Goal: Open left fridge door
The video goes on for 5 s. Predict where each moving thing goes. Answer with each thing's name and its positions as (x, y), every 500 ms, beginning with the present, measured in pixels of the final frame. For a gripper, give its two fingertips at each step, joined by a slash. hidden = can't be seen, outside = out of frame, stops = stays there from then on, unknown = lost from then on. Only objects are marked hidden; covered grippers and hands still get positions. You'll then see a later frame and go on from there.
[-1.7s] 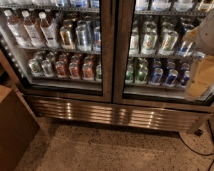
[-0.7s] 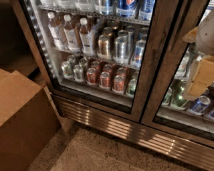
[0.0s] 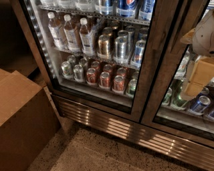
yellow two-finger gripper: (181, 40)/(185, 98) (174, 47)/(179, 101) (174, 48)/(179, 102) (180, 50)/(190, 102) (182, 50)/(193, 102) (179, 59)/(191, 115) (181, 59)/(193, 120) (185, 54)/(198, 120) (193, 46)/(205, 120) (190, 48)/(204, 120) (188, 50)/(204, 121)

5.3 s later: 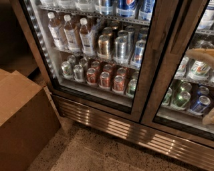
yellow two-finger gripper: (186, 53)/(205, 122) (180, 52)/(199, 123) (167, 52)/(189, 125) (164, 55)/(189, 123) (162, 59)/(189, 120) (164, 59)/(187, 121) (170, 59)/(185, 123) (173, 61)/(180, 126) (174, 65)/(178, 132) (174, 65)/(184, 132) (175, 66)/(190, 133)

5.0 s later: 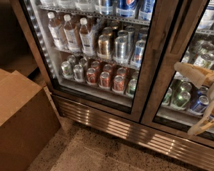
glass fridge door with steel frame: (99, 50) (99, 50) (99, 51) (98, 53) (94, 57) (94, 57) (94, 57) (94, 57) (94, 57) (94, 57) (111, 58)
yellow two-finger gripper: (175, 66)/(190, 133) (176, 69)/(191, 140) (181, 60)/(197, 137) (187, 52)/(204, 135) (187, 52)/(204, 135) (182, 47)/(198, 129) (168, 34)/(180, 112) (170, 36)/(181, 113) (175, 43)/(184, 115) (176, 42)/(182, 114) (176, 42)/(178, 114)

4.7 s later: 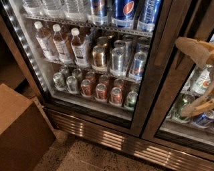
glass fridge door with steel frame: (94, 57) (119, 59) (94, 57) (112, 58) (118, 58) (118, 58) (118, 58) (118, 58) (115, 58) (111, 58) (106, 60)
yellow two-finger gripper: (176, 42)/(182, 114) (176, 42)/(177, 114) (176, 42)/(175, 114) (183, 38)/(174, 104) (185, 37)/(171, 93) (185, 37)/(168, 79) (185, 37)/(164, 66) (185, 37)/(167, 60) (175, 44)/(165, 61) (164, 52)/(162, 62) (163, 55)/(162, 62)

